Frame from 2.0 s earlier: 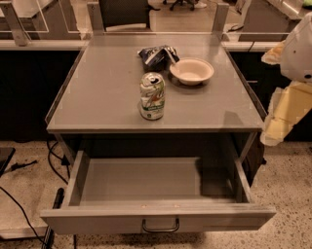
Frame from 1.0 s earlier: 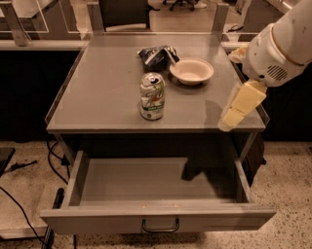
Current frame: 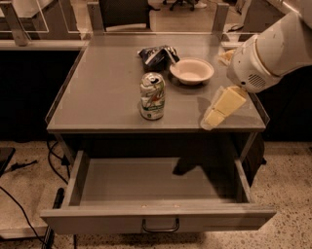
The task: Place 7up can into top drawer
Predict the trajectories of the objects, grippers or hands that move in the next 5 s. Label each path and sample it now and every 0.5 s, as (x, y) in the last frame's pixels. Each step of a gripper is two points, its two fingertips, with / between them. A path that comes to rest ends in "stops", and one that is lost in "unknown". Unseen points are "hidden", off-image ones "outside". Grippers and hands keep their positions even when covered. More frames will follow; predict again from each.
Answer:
robot gripper: (206, 126)/(219, 58) (188, 119)/(203, 56) (175, 114)/(189, 57) (167, 115)/(178, 60) (158, 116)/(170, 62) (151, 116)/(162, 63) (145, 118)/(155, 66) (140, 111)/(148, 76) (138, 107)/(146, 81) (138, 106)/(145, 83) (141, 105)/(148, 81)

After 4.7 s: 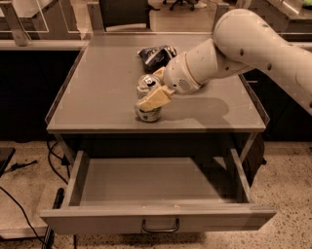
7up can: (149, 98) (153, 96) (155, 105) (155, 116) (156, 125) (159, 142) (162, 167) (162, 166) (166, 163) (170, 161) (173, 163)
robot gripper: (138, 106)/(145, 83) (142, 105)/(149, 80) (143, 115)/(151, 86) (143, 125)/(151, 94) (143, 135)/(153, 103) (145, 153)/(155, 120) (149, 181)/(158, 147) (149, 180)/(159, 147) (154, 177)/(162, 144) (159, 174)/(165, 143) (161, 176)/(167, 146)

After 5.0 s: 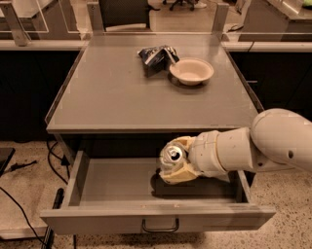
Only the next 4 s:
7up can: (173, 163) (170, 165) (165, 165) (163, 174) (162, 177) stops
robot gripper: (161, 176)/(167, 146) (160, 176)/(165, 149) (155, 176)/(160, 149) (153, 184)/(159, 158) (153, 187)/(159, 161) (153, 187)/(160, 162) (153, 187)/(160, 162) (154, 190)/(162, 158) (158, 201)/(170, 147)

